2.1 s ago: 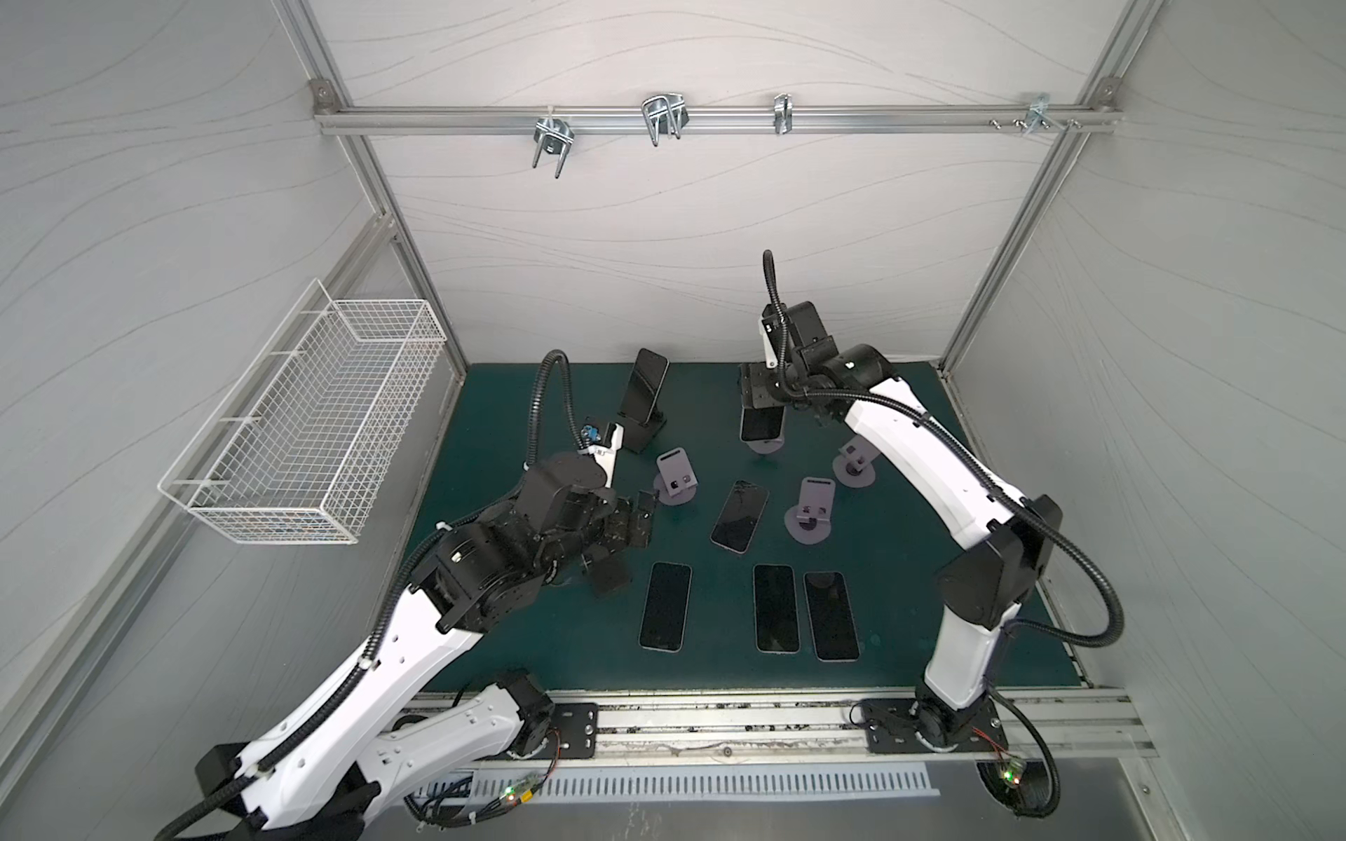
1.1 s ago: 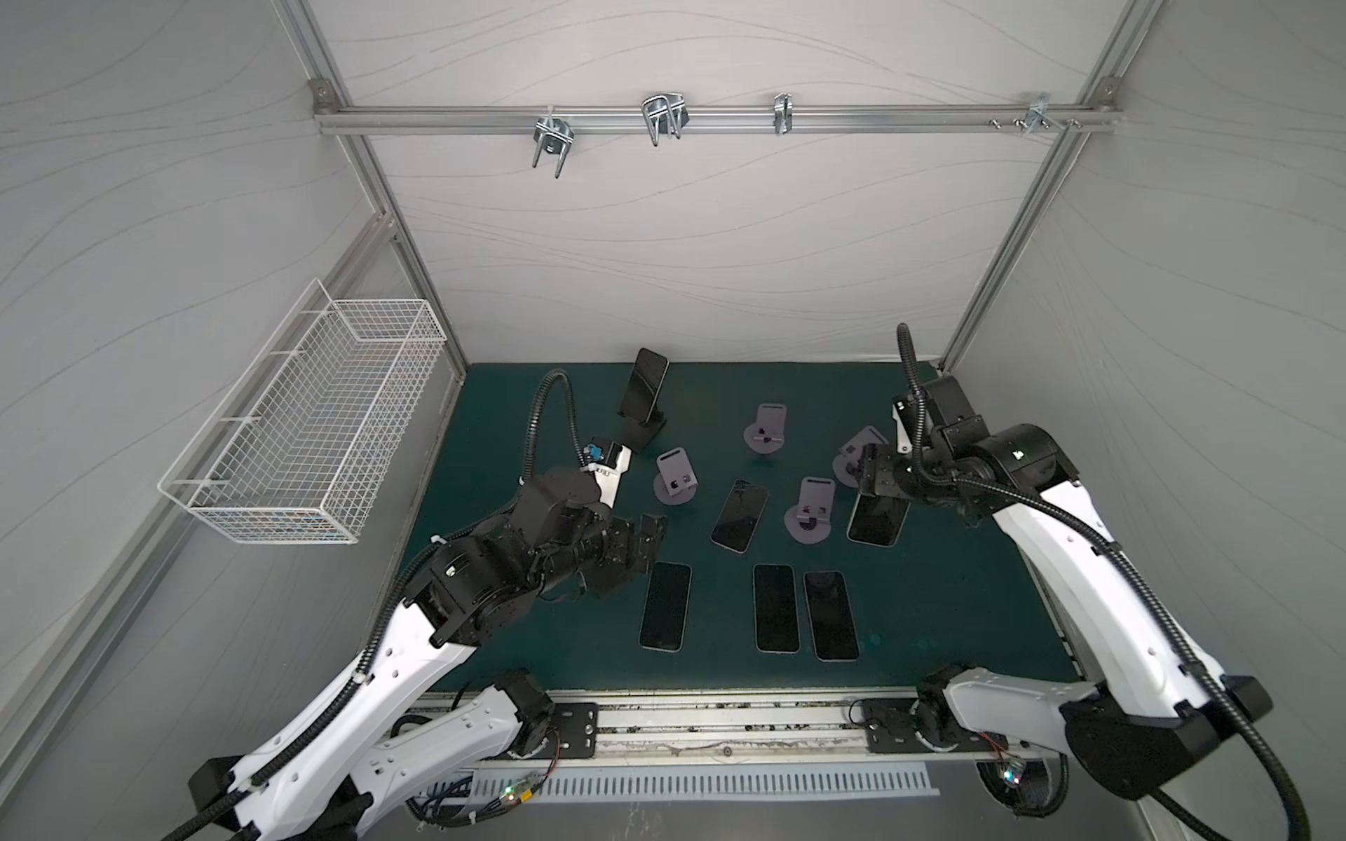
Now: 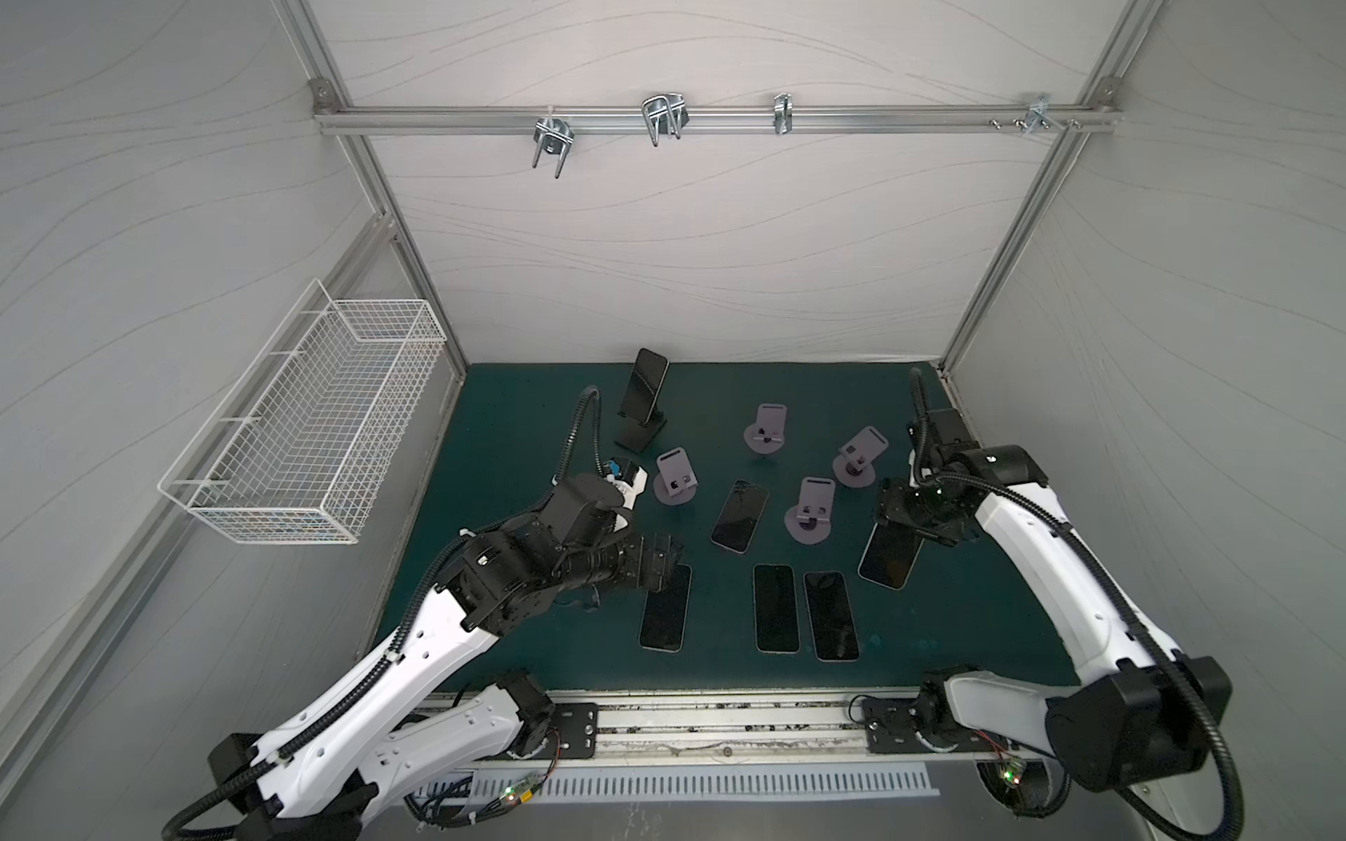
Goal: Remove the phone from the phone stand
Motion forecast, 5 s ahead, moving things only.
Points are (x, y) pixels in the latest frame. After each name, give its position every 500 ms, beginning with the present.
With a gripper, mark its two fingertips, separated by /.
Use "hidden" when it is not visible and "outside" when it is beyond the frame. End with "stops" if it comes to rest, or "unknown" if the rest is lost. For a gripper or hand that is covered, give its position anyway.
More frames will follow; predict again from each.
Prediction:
left gripper: (673, 540)/(660, 589) (673, 538)/(663, 589) (675, 532)/(665, 580) (680, 526)/(670, 574) (686, 520)/(675, 567) (690, 515)/(680, 561) (691, 513)/(680, 559) (688, 512)/(676, 558) (686, 511)/(674, 557) (693, 506)/(682, 551) (727, 480)/(717, 523)
right gripper: (877, 519)/(921, 534) (875, 519)/(919, 534) (873, 526)/(917, 540) (868, 526)/(912, 539) (862, 526)/(906, 537) (857, 526)/(901, 536) (852, 525)/(898, 534) (850, 523)/(897, 533) (854, 521)/(900, 531) (863, 523)/(910, 531) (870, 529)/(916, 537)

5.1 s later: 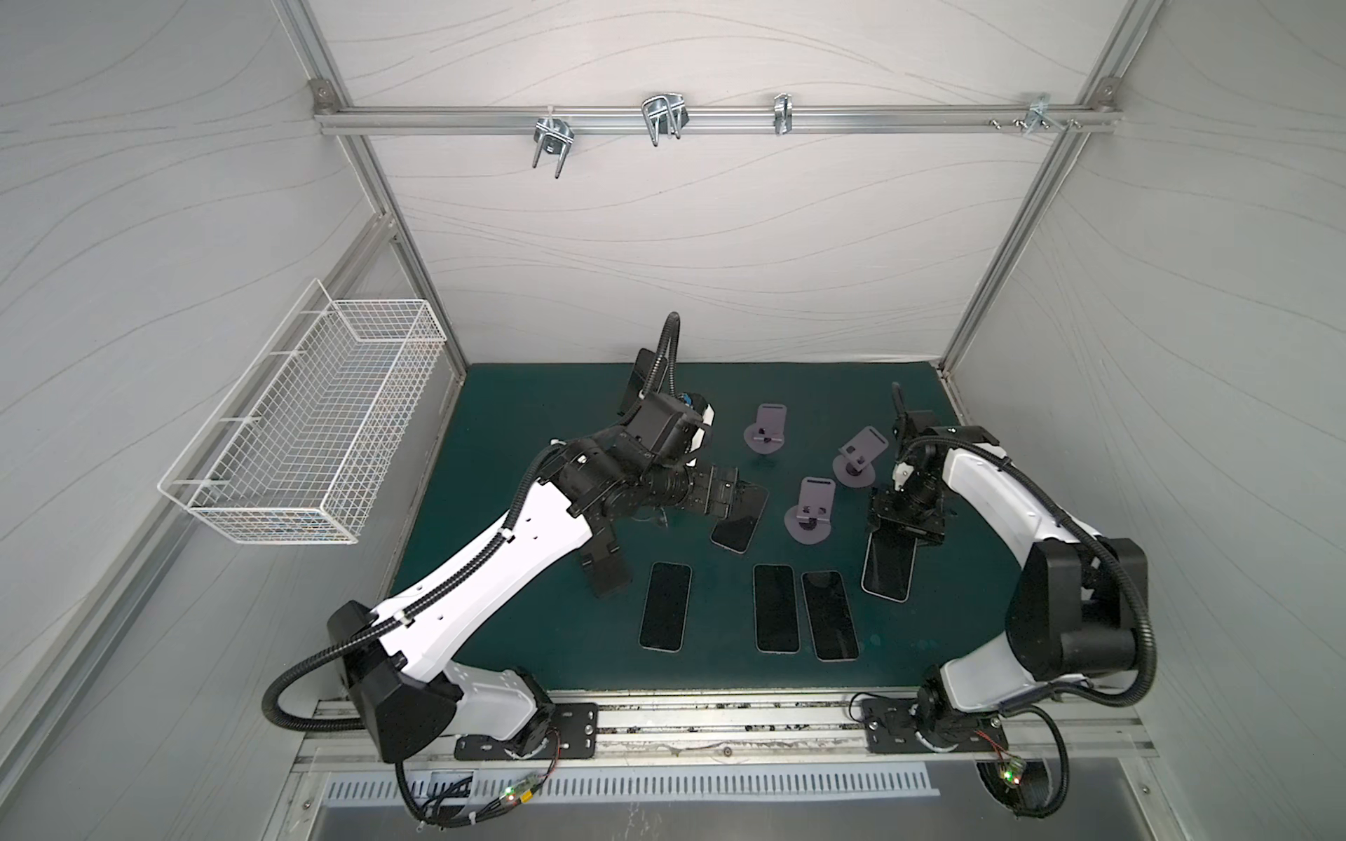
left gripper: (734, 475)/(723, 517) (753, 473)/(742, 511) (772, 465)/(759, 505) (776, 475)/(761, 511) (772, 475)/(760, 511) (772, 474)/(759, 510) (773, 473)/(759, 509) (774, 473)/(759, 509) (774, 472)/(759, 509) (773, 470)/(758, 508) (765, 471)/(748, 500)

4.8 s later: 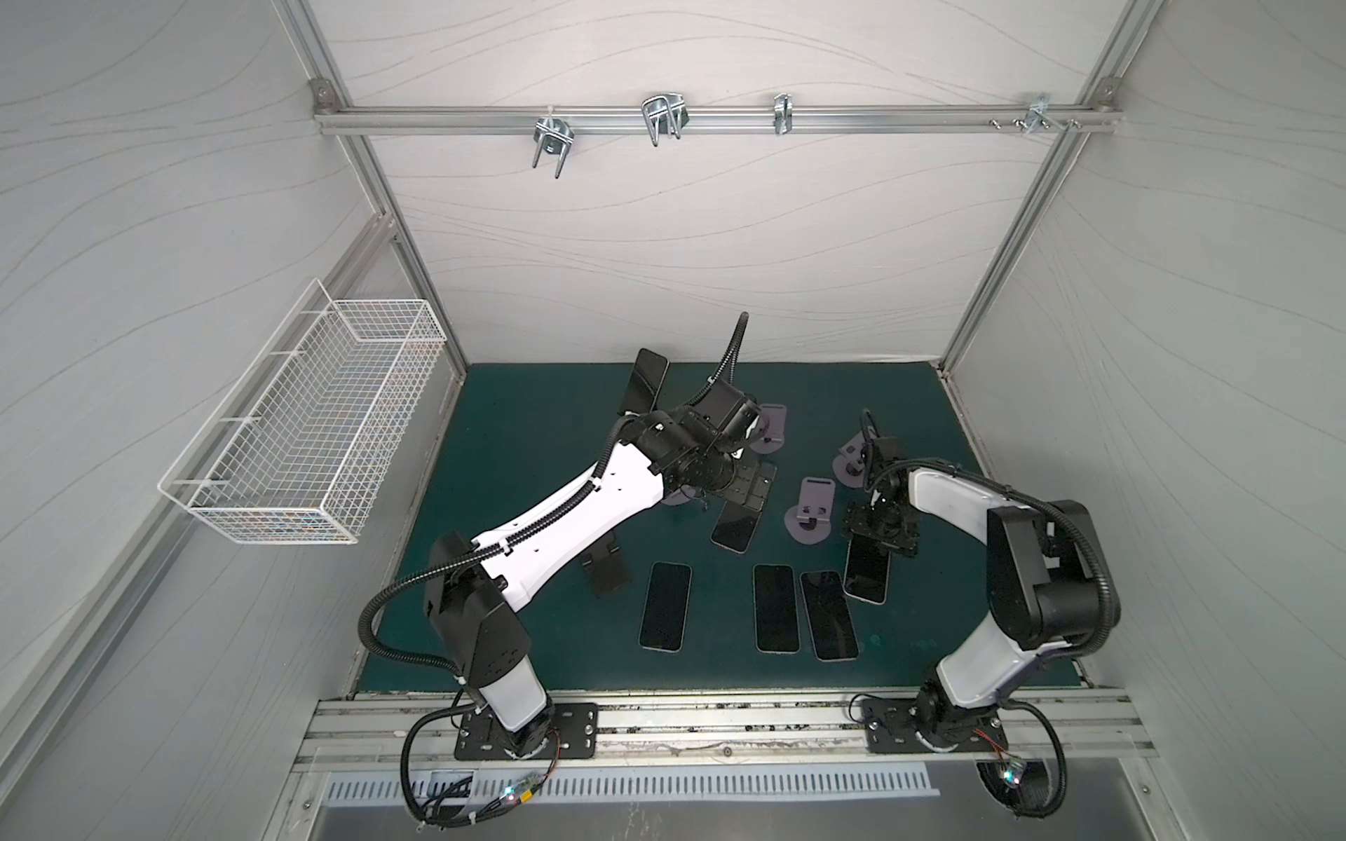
left gripper: (772, 469)/(757, 507) (756, 473)/(734, 491) (740, 477)/(711, 475) (721, 475)/(686, 492) (713, 467)/(677, 484) (704, 463)/(671, 471) (699, 461)/(666, 467) (693, 459)/(665, 465) stops
right gripper: (845, 532)/(902, 545) (861, 514)/(897, 509) (877, 496)/(892, 473) (801, 471)/(812, 450) (753, 494)/(765, 471) (749, 496)/(761, 473) (744, 493)/(756, 470) (739, 487)/(753, 464) (740, 491)/(755, 468) (749, 486)/(761, 460) (757, 479)/(770, 456)

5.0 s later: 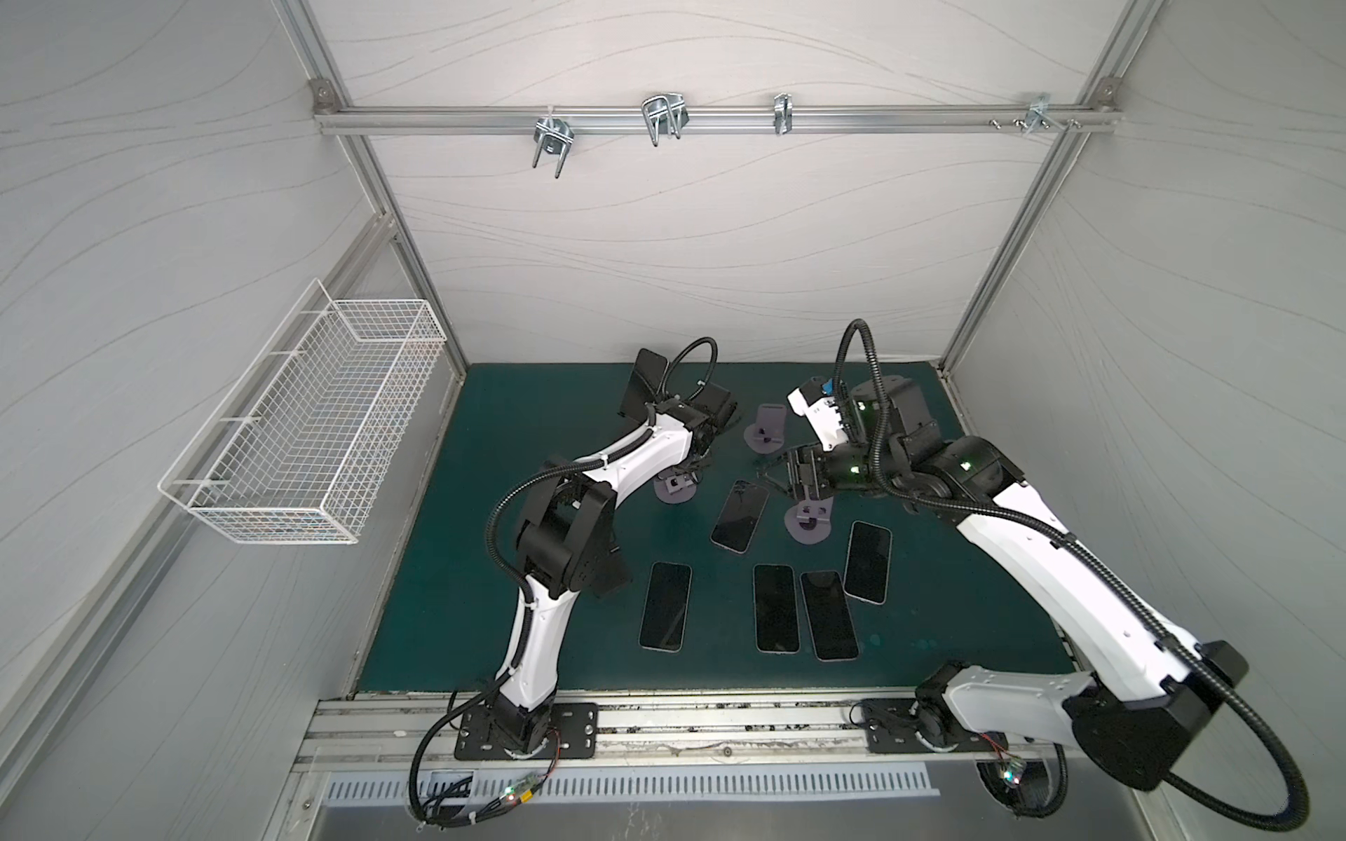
purple phone stand: (675, 475) (698, 444) (711, 429) stops
left gripper: (688, 456)/(663, 463) (713, 432)/(688, 434) (727, 420)/(701, 420) (732, 416)/(707, 416) (732, 418)/(707, 418) (738, 417)/(702, 417) (745, 410)/(704, 410) (743, 378)/(703, 378) (717, 384)/(680, 385) (684, 402)/(652, 404) (658, 414)/(629, 416)
right gripper: (757, 479)/(770, 456) (765, 473)/(777, 452) (771, 461)/(783, 441) (776, 446)/(787, 427) (765, 439)/(777, 420) (759, 434)/(772, 415) (764, 423)/(777, 404) (769, 414)/(782, 395) (755, 409)/(769, 387) (736, 405)/(753, 380) (719, 400)/(737, 373)

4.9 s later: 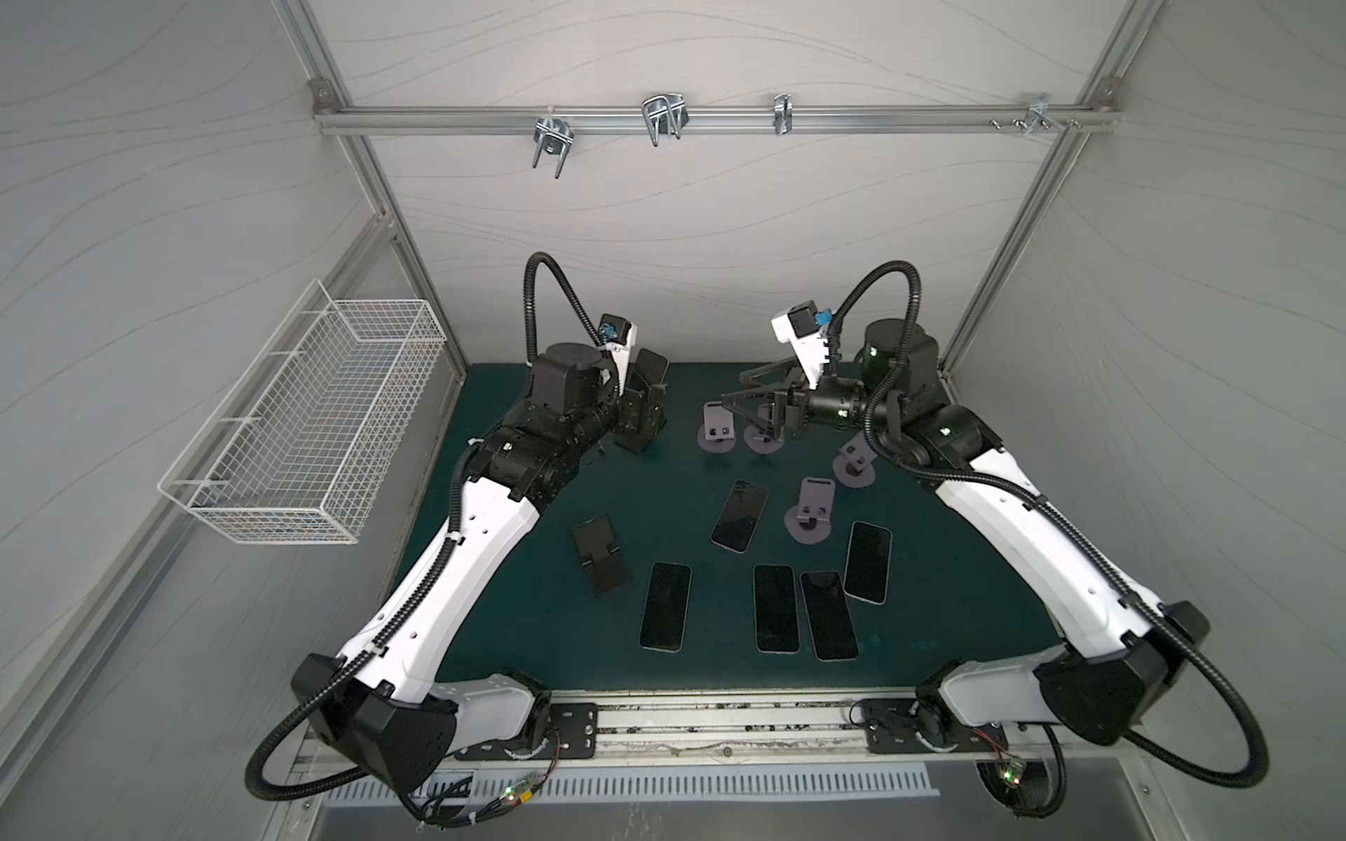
left gripper: (658, 416)/(629, 418) (659, 406)/(630, 407) (660, 395)/(630, 396) (660, 386)/(631, 386) stops
right gripper: (721, 402)/(740, 374) (709, 393)/(726, 370) (697, 385)/(712, 367) (688, 377)/(701, 363) (686, 380)/(698, 365) (682, 389)/(694, 372) (689, 388)/(702, 372) stops

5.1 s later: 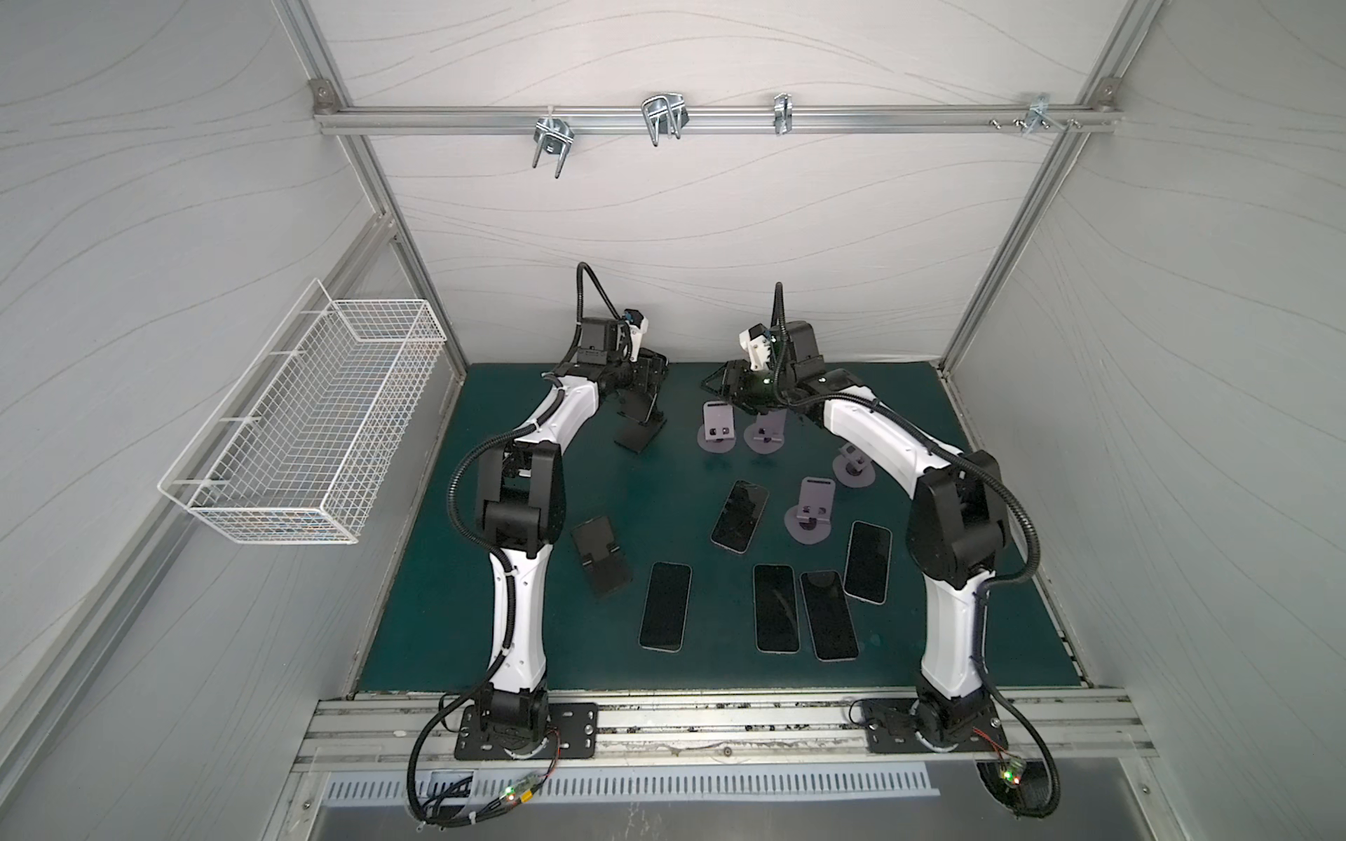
black phone: (644, 385) (644, 385) (644, 385) (644, 385) (644, 385) (644, 383) (642, 380) (642, 376) (657, 375) (667, 392) (677, 429)
left gripper: (663, 385)/(633, 378) (661, 385)/(633, 378) (660, 385)/(633, 378) (660, 385)/(633, 378) (658, 385)/(631, 378) (658, 382)/(629, 377) (657, 377)/(628, 373) (659, 372)/(629, 368) (674, 374)/(643, 368) (684, 392)/(652, 386) (696, 431)/(660, 423)
right gripper: (698, 387)/(711, 372) (698, 387)/(711, 372) (698, 387)/(711, 372) (698, 387)/(711, 372) (698, 387)/(711, 372) (700, 385)/(712, 371) (701, 383)/(714, 368) (702, 381)/(714, 366) (699, 385)/(712, 369) (708, 402)/(721, 385) (723, 429)/(738, 412)

